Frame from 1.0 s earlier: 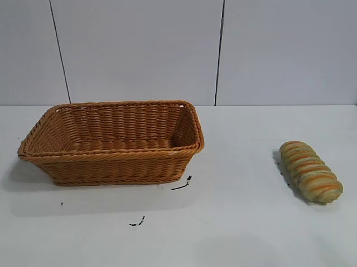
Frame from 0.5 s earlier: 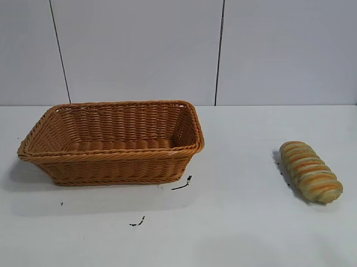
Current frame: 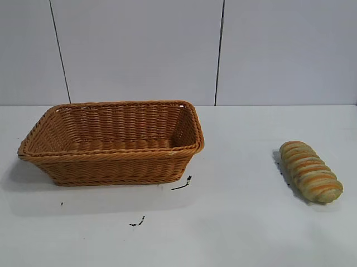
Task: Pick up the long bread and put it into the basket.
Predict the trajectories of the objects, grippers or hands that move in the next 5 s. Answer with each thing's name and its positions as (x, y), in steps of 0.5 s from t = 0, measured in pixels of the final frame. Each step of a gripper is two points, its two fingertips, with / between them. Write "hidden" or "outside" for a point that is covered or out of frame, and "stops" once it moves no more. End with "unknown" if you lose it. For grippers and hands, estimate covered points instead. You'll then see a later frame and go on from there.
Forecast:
long striped bread: (311, 171) (311, 171) (311, 171) (311, 171) (313, 162) (316, 147) (319, 113) (249, 80) (142, 74) (118, 109) (114, 129)
black robot gripper: outside outside outside (283, 160)/(335, 158) (289, 154)/(333, 152) (298, 145)/(329, 142) (304, 116)/(327, 112) (236, 85)/(256, 78) (134, 82)/(147, 73) (112, 119)/(122, 109) (110, 140)/(119, 129)

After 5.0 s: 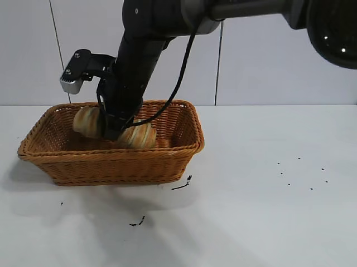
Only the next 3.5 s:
long striped bread: (114, 129) (112, 139) stops
black robot gripper: (110, 140)/(119, 129) (102, 136)/(118, 122) (146, 51)/(194, 47) (264, 52)/(313, 52) (307, 40)/(354, 41) outside outside outside

